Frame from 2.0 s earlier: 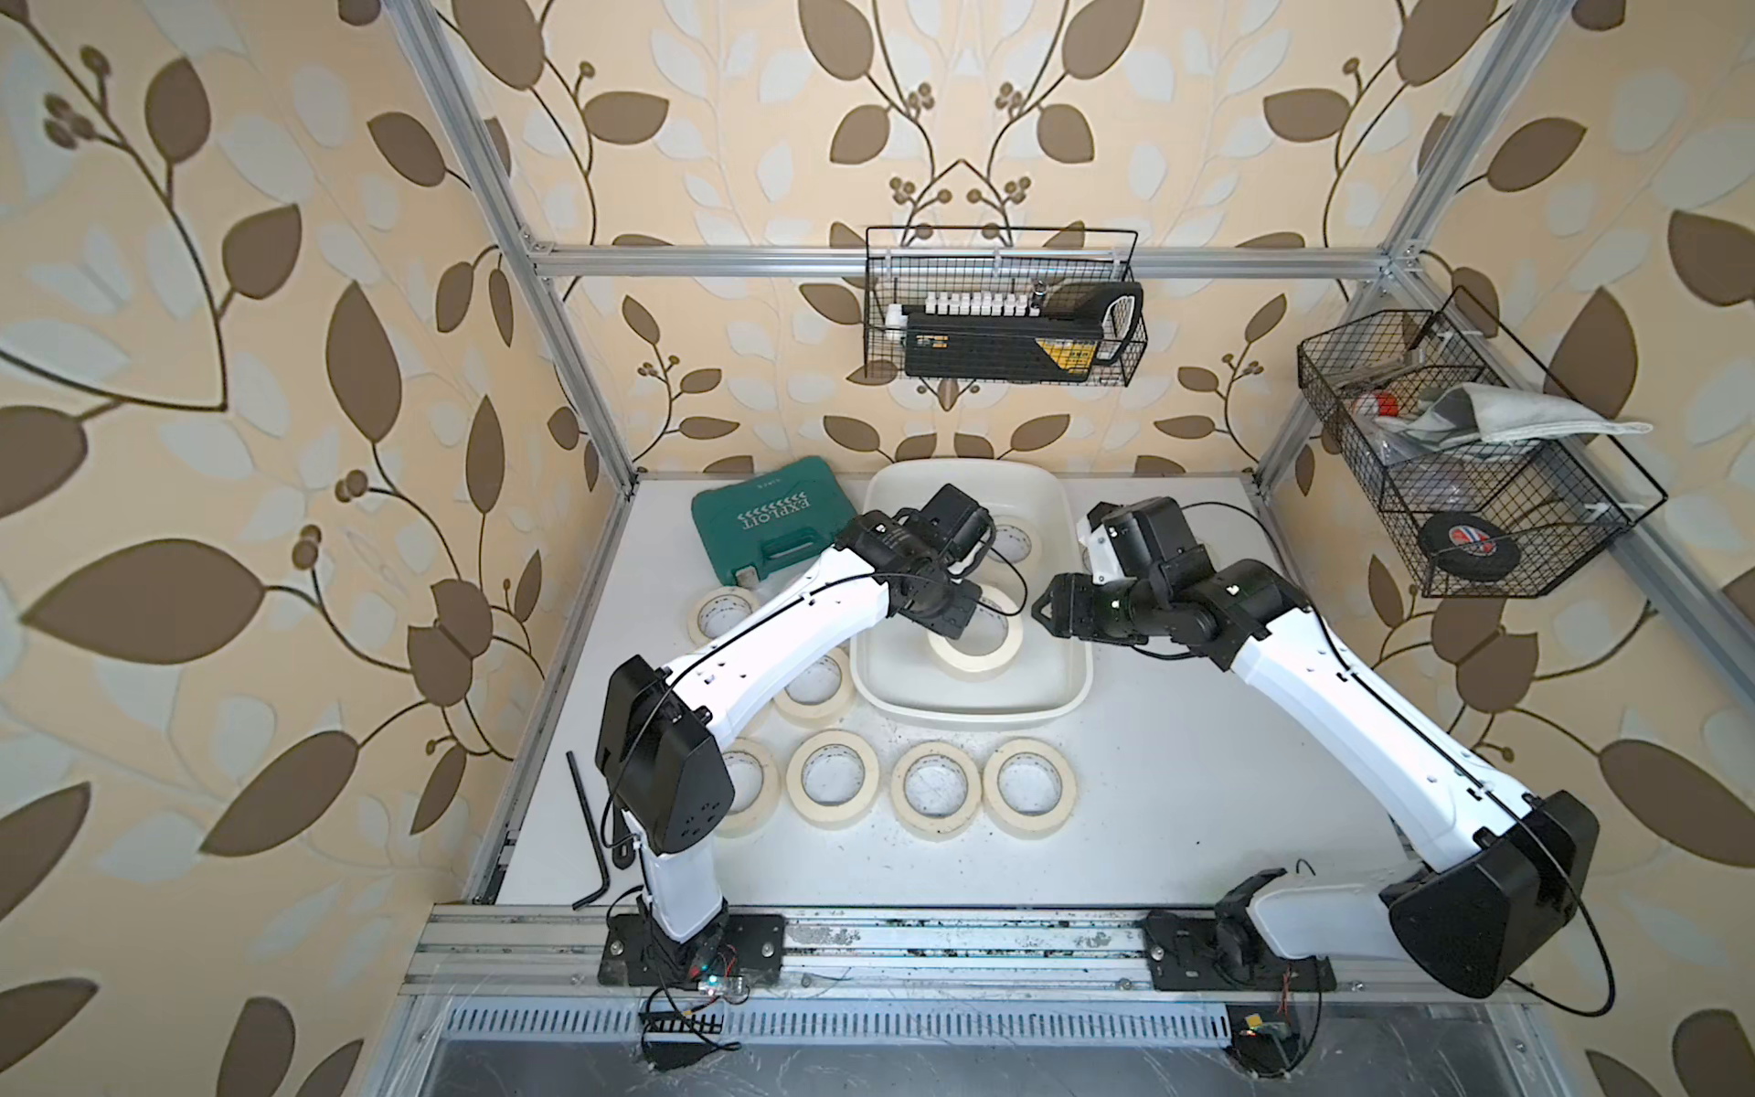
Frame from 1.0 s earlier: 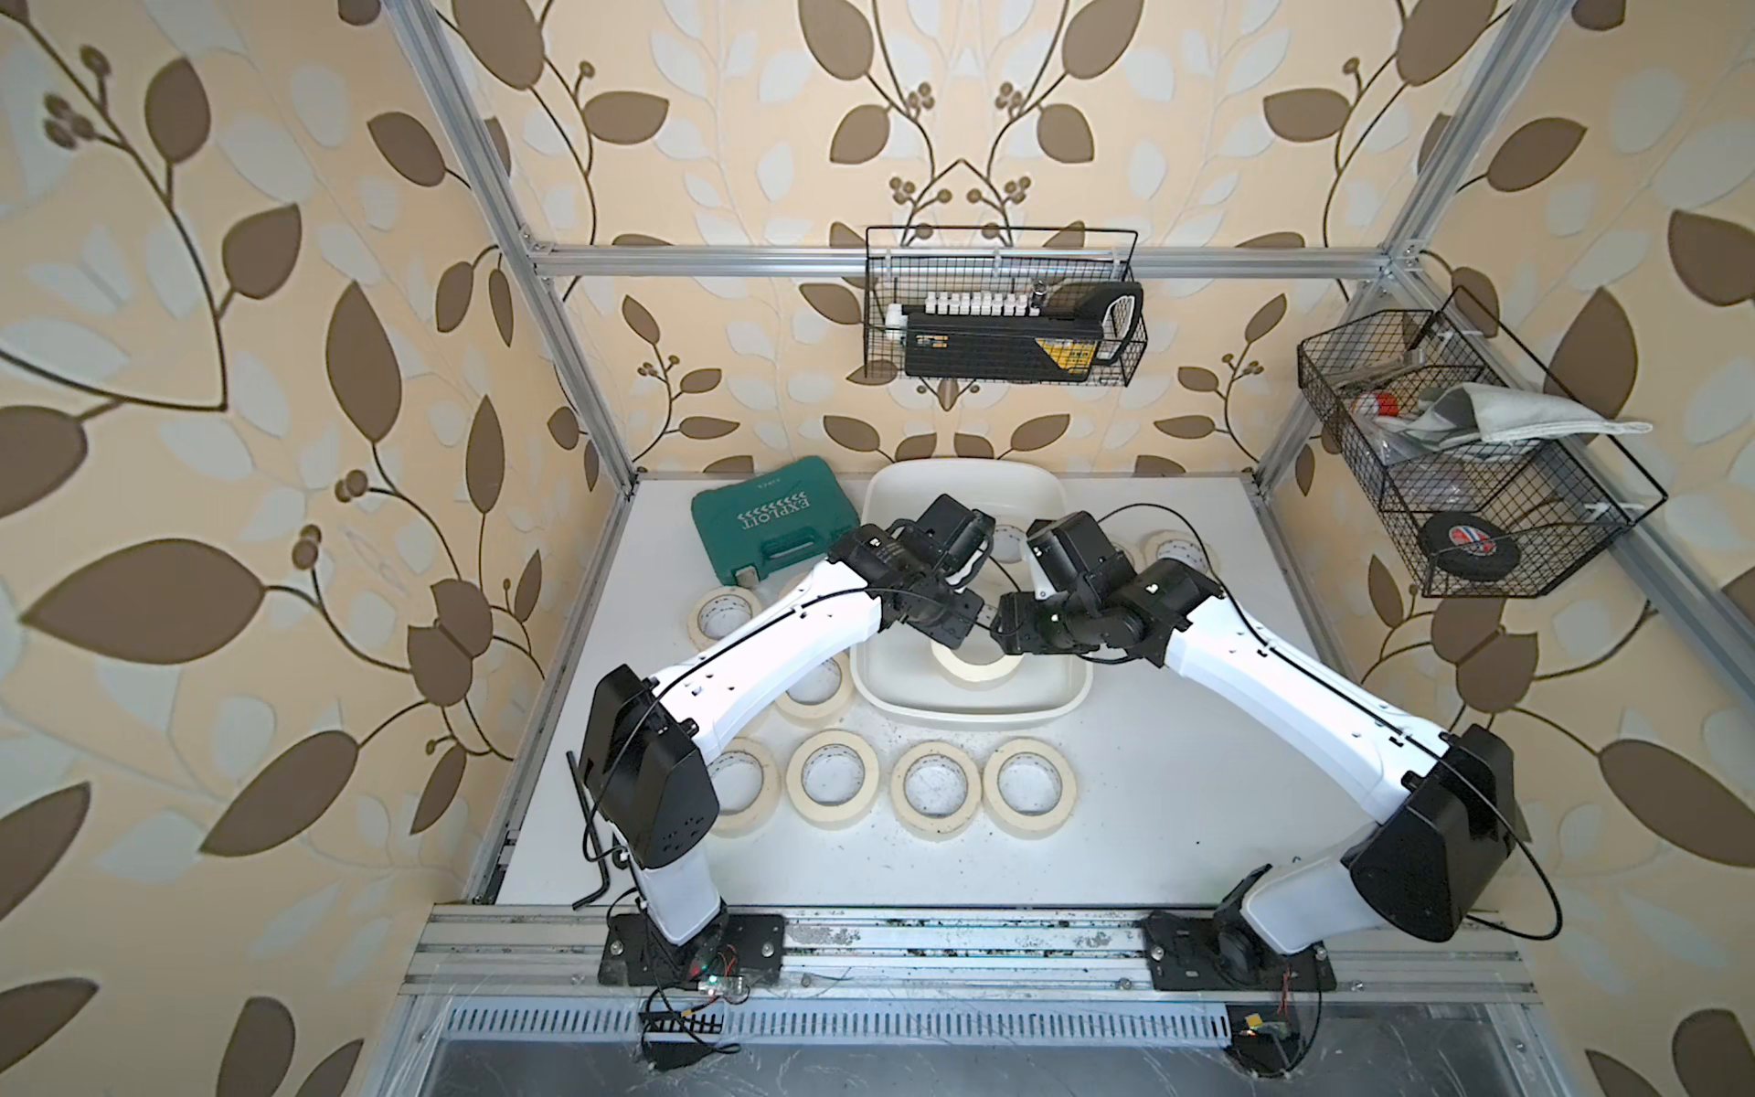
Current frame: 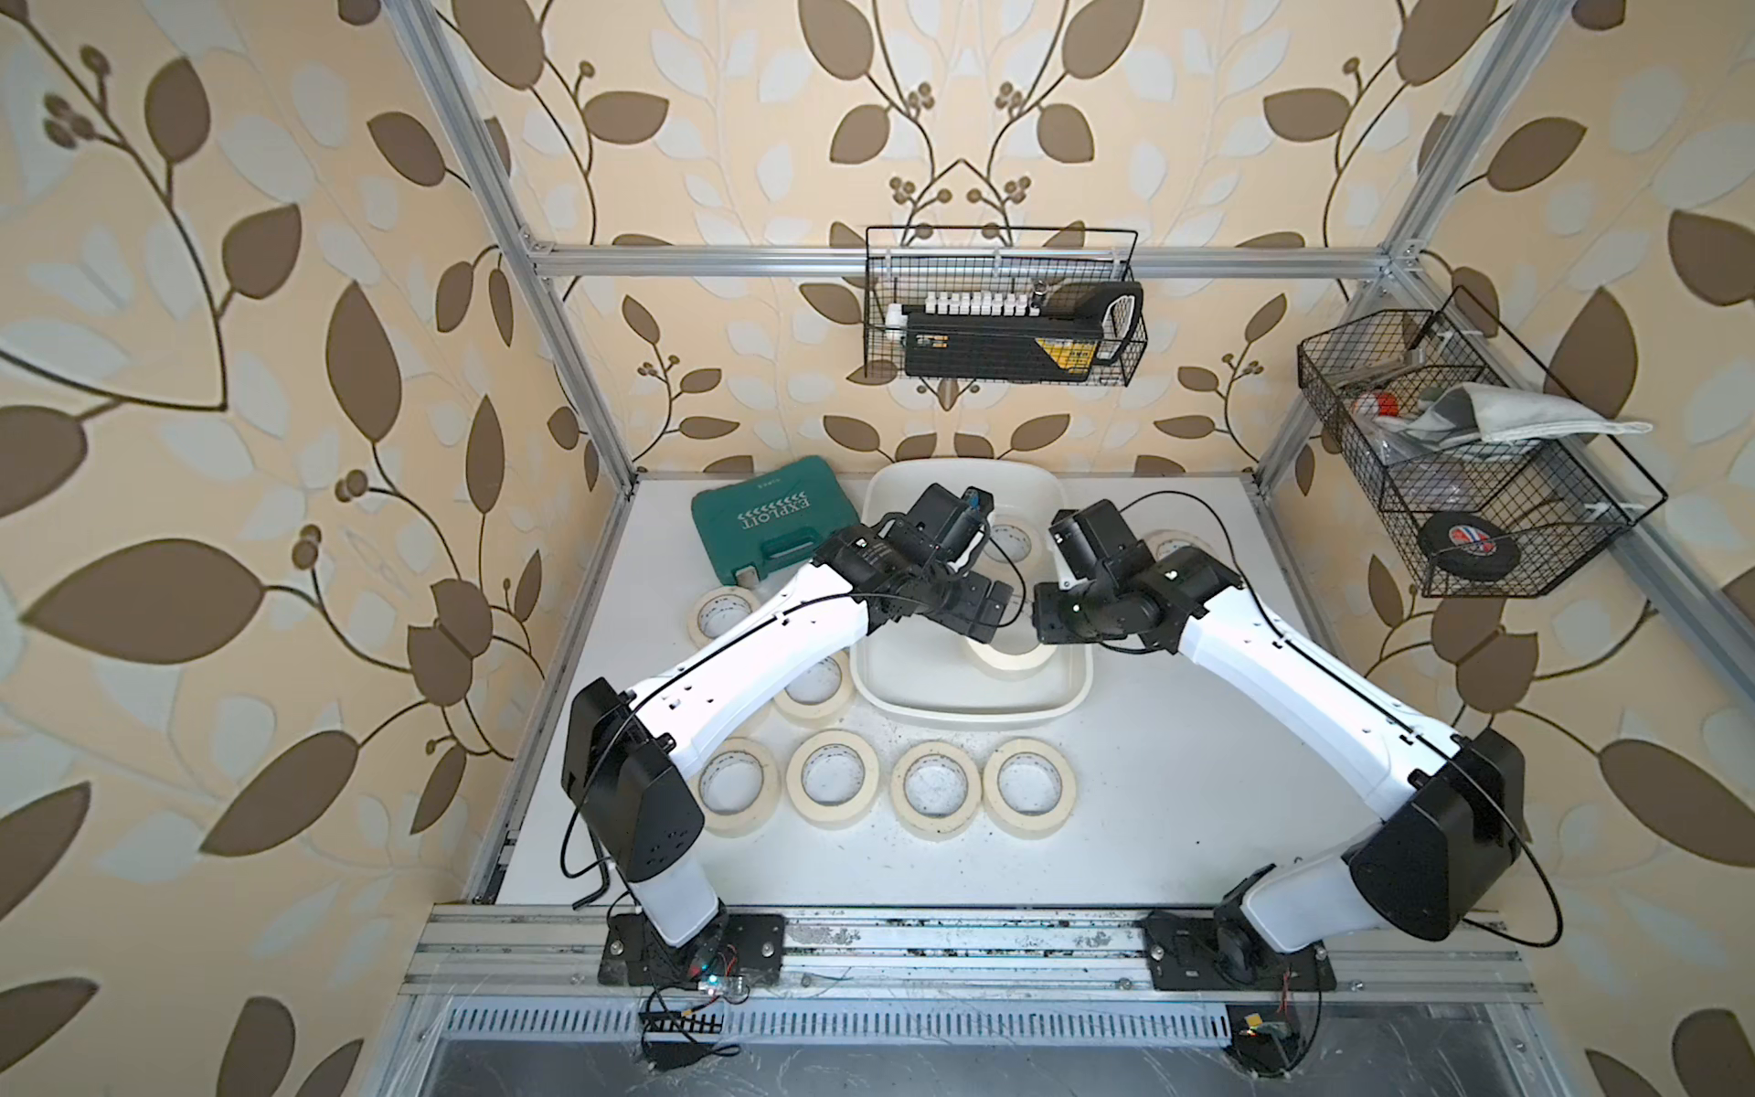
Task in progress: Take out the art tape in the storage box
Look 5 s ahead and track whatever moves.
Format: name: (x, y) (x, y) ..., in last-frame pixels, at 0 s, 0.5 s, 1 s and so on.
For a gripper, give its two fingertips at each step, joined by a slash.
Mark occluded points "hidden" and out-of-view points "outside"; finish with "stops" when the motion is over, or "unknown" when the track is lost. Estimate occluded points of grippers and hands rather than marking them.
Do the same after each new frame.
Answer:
cream masking tape roll: (1012, 628) (1138, 600) (1163, 623) (1141, 633) (1130, 638) stops
cream masking tape roll: (1006, 546) (1006, 546) (1006, 546) (1006, 546) (1006, 546) (1006, 546) (1006, 546) (1005, 548) (998, 557) (982, 573) (962, 591)
left gripper: (987, 639)/(1006, 592) (979, 613)/(993, 560) (971, 579)/(973, 527) (982, 564)/(985, 518) (992, 564)/(995, 520) (1000, 567)/(1003, 524) (1004, 567)/(1006, 526) (999, 569)/(1002, 537) (985, 571)/(989, 553) (966, 580)/(971, 563) (944, 600)/(951, 583)
right gripper: (1037, 625)/(1037, 609) (1162, 614)/(1167, 598) (1185, 636)/(1190, 620) (1158, 641)/(1164, 627) (1143, 646)/(1149, 630) (1134, 644)/(1140, 626) (1136, 639)/(1142, 613) (1145, 629)/(1154, 597) (1147, 623)/(1158, 592) (1135, 616)/(1146, 586) (1073, 617)/(1082, 588)

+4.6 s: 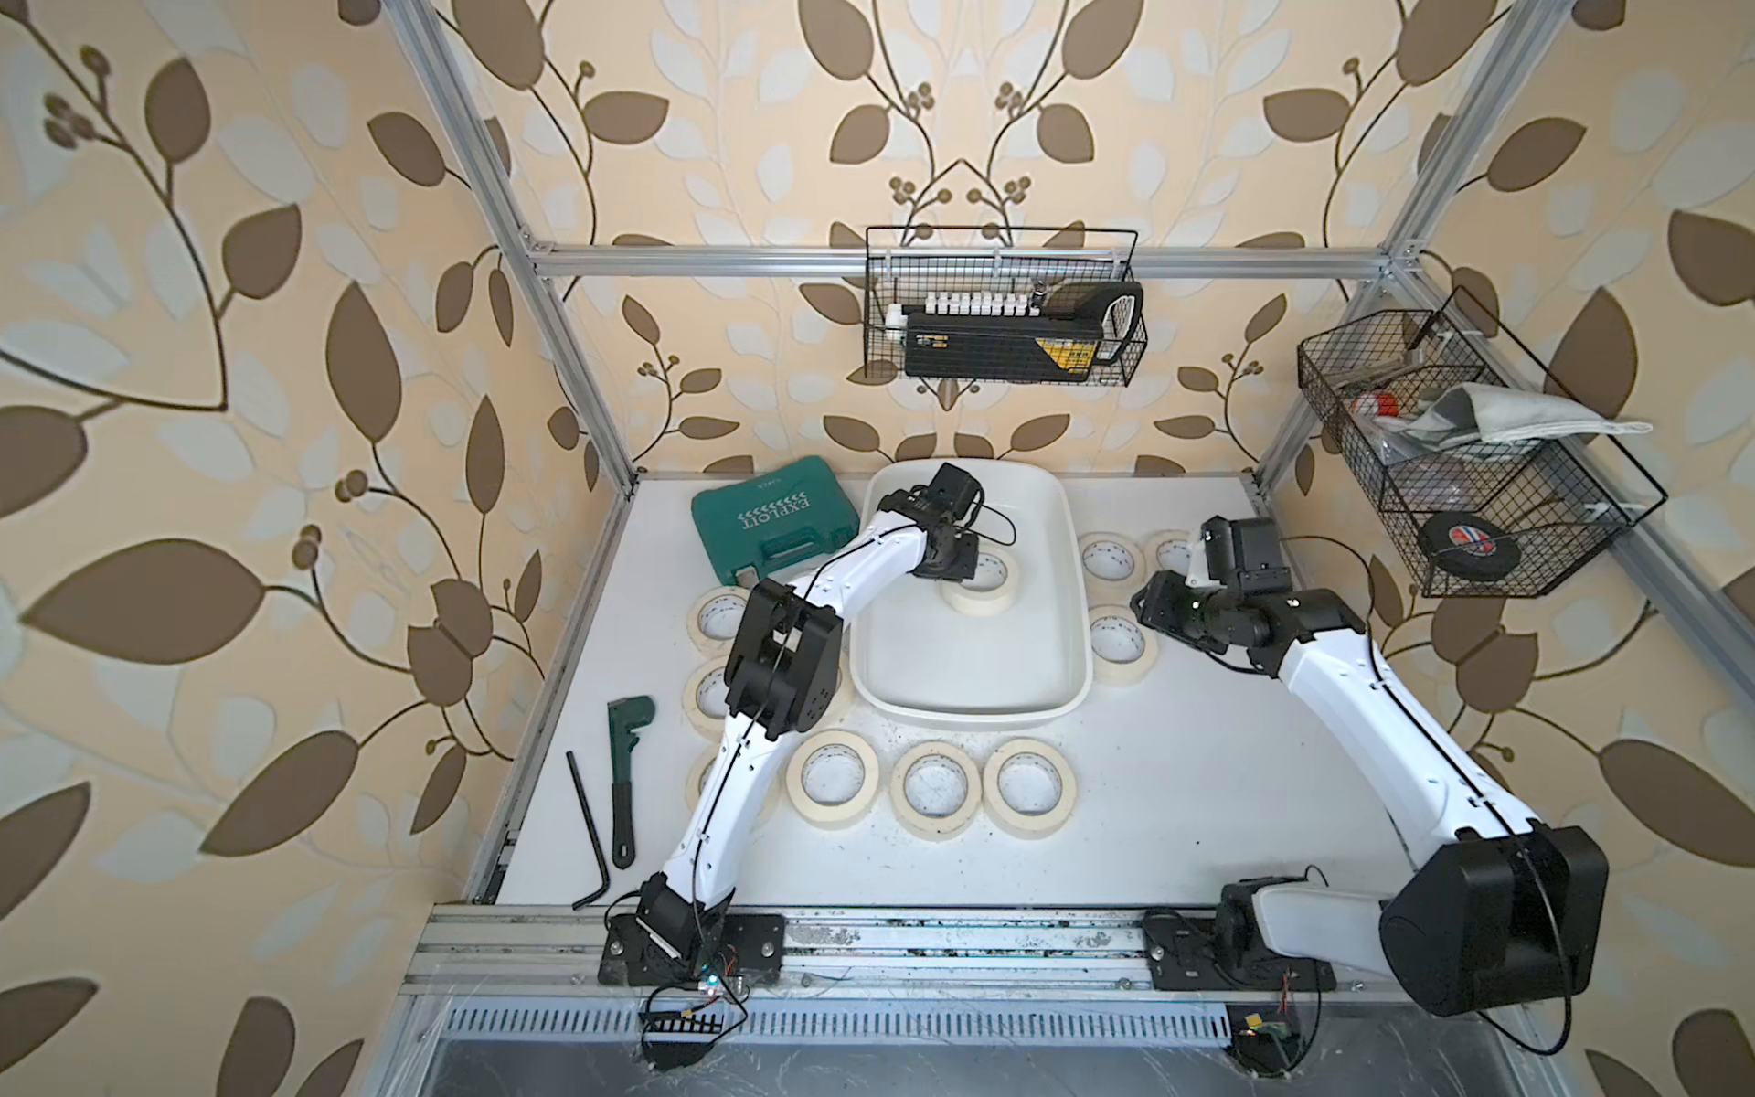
cream masking tape roll: (979, 576) (958, 595) (937, 614) (925, 627) (927, 628) (942, 618) (1020, 600) (1133, 585) (1215, 642) (1209, 656) (1199, 655)
left gripper: (962, 581)/(968, 565) (939, 605)/(947, 587) (916, 628)/(926, 609) (904, 643)/(915, 624) (905, 646)/(916, 625) (915, 642)/(929, 601) (914, 638)/(927, 583) (902, 636)/(910, 581) stops
right gripper: (1133, 614)/(1144, 584) (1058, 617)/(1067, 588) (983, 621)/(990, 593) (938, 621)/(943, 595) (944, 620)/(947, 600) (964, 612)/(964, 595) (1044, 601)/(1045, 584) (1160, 596)/(1163, 579) (1226, 655)/(1234, 641) (1219, 666)/(1227, 650) (1209, 661)/(1219, 643)

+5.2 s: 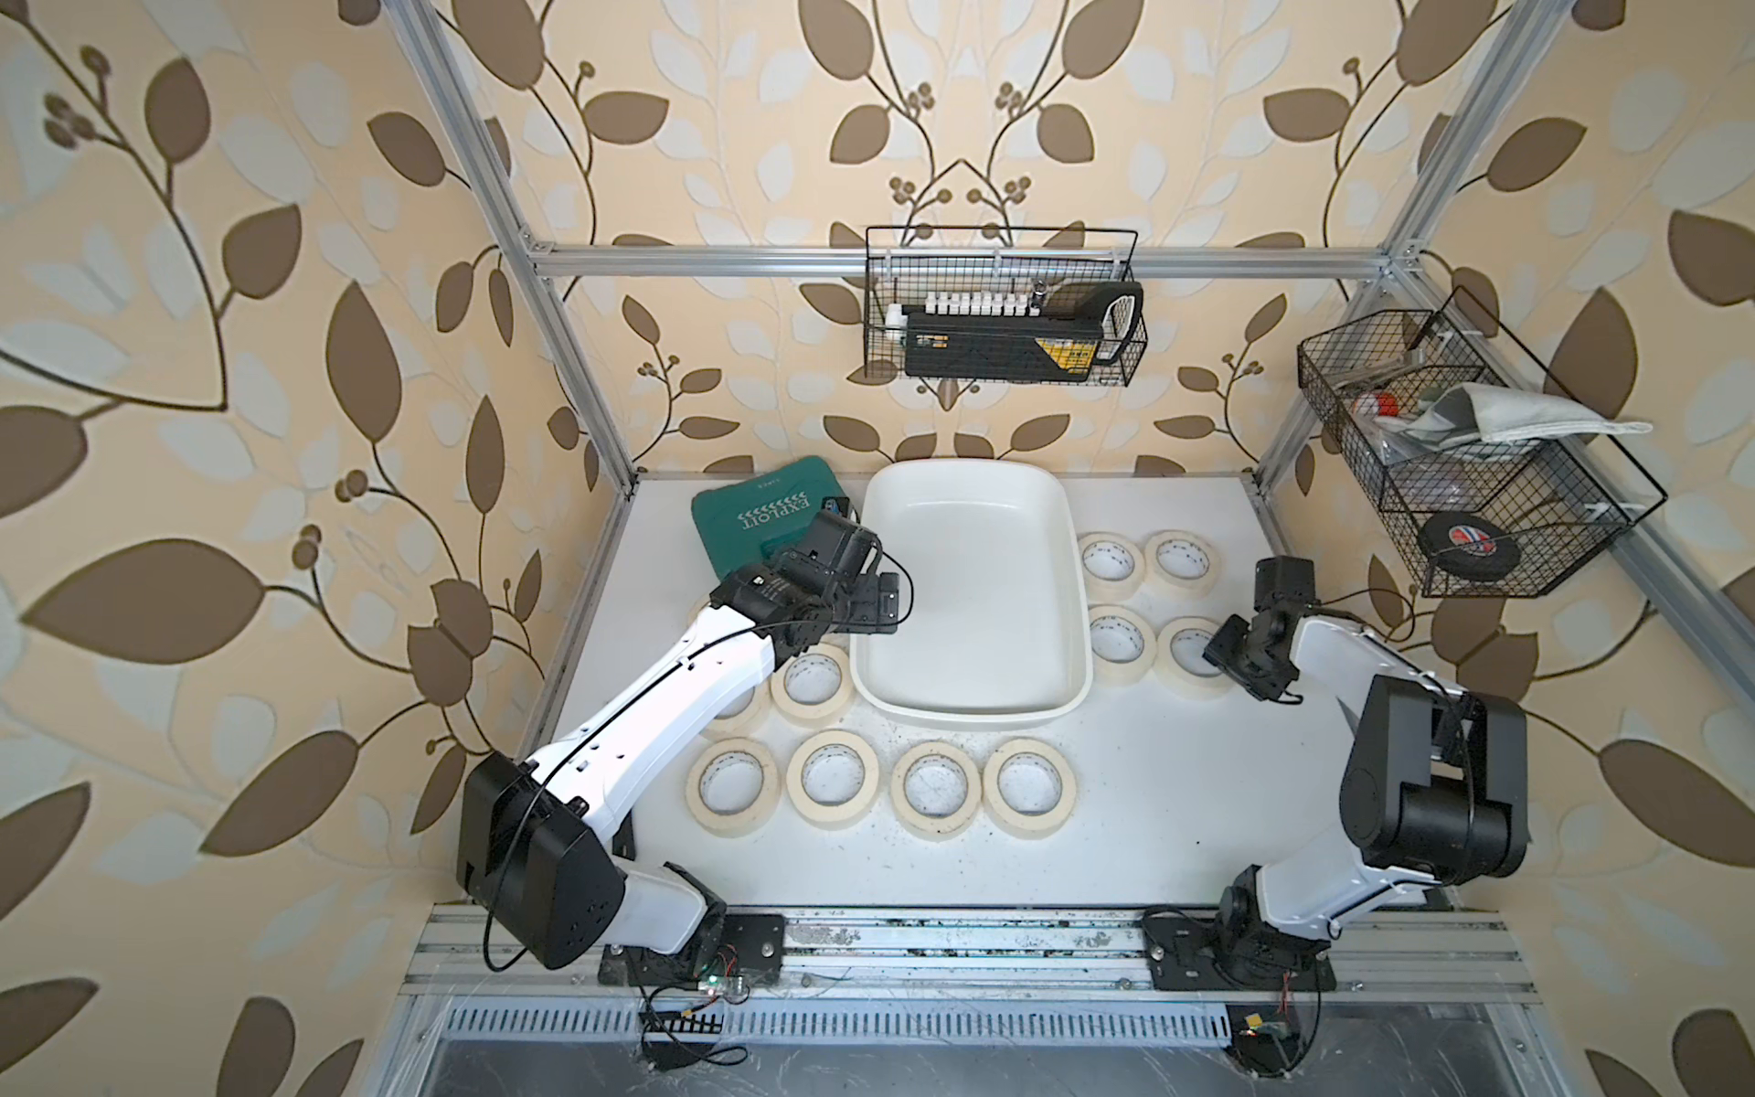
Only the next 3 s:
left gripper: (891, 628)/(897, 576) (864, 595)/(869, 543) (751, 580)/(754, 544) (632, 658)/(624, 626) (641, 679)/(630, 641) (648, 685)/(639, 648) (653, 688)/(644, 653)
right gripper: (1207, 658)/(1217, 639) (1223, 628)/(1242, 595) (1168, 622)/(1180, 590) (1123, 643)/(1128, 602) (1127, 649)/(1133, 608) (1127, 658)/(1133, 617) (1127, 664)/(1133, 623)

